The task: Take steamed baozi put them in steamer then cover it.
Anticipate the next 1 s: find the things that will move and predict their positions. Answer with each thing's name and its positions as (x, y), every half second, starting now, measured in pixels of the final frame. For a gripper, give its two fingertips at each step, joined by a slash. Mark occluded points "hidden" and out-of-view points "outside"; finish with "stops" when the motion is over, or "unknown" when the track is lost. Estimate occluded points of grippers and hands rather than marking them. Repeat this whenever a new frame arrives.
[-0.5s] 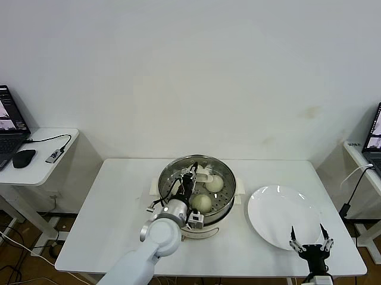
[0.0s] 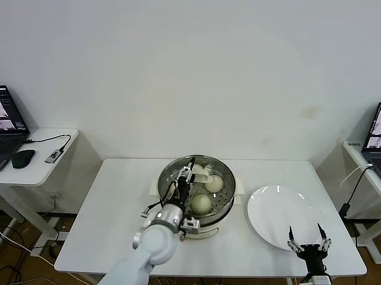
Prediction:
robot's left gripper: (197, 158)/(198, 169) (176, 170)/(188, 188) (124, 204)/(152, 212)
robot's right gripper: (318, 225)/(291, 227) (317, 226)/(290, 228) (304, 227)/(278, 230)

